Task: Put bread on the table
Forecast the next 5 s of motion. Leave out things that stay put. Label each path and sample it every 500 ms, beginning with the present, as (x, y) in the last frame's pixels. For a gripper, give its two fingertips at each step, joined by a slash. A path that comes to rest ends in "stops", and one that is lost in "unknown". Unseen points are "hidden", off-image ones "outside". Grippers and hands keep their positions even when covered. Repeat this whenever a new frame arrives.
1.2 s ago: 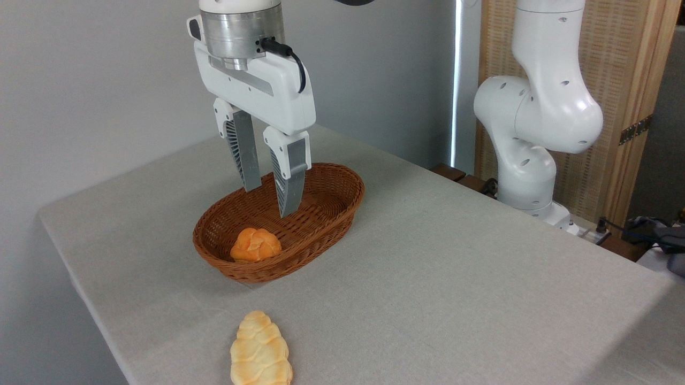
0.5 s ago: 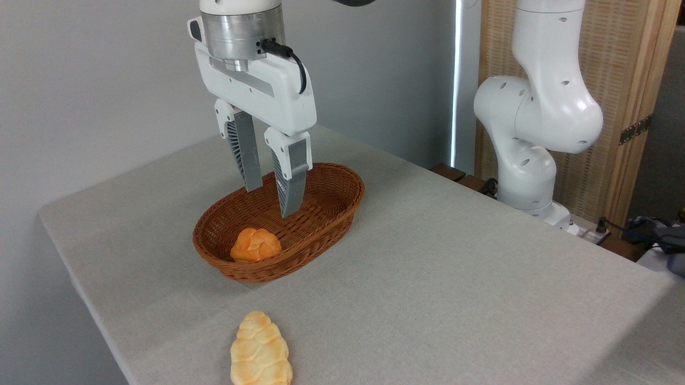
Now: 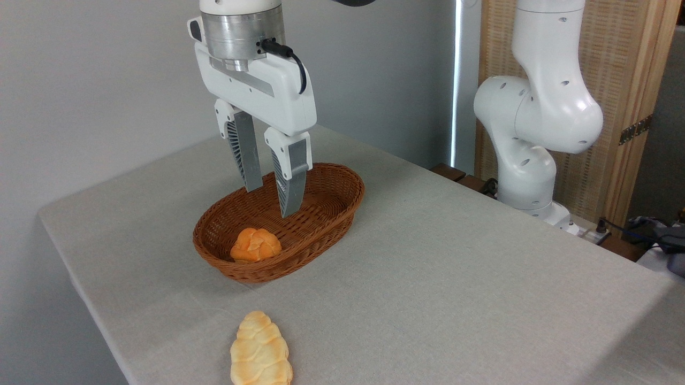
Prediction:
orange bread roll: (256, 247) (256, 247) (256, 247) (256, 247) (255, 247) (254, 247) (250, 248) (246, 239) (255, 209) (285, 233) (291, 290)
robot gripper: (254, 190)/(288, 216) (253, 189)/(287, 216) (246, 192)/(274, 217) (252, 203)/(261, 228) (249, 219)/(255, 245) (247, 231)/(250, 255) (246, 236)/(247, 251) (242, 226)/(243, 235) (249, 195)/(251, 203) (273, 219)/(282, 226) (278, 228)/(296, 238)

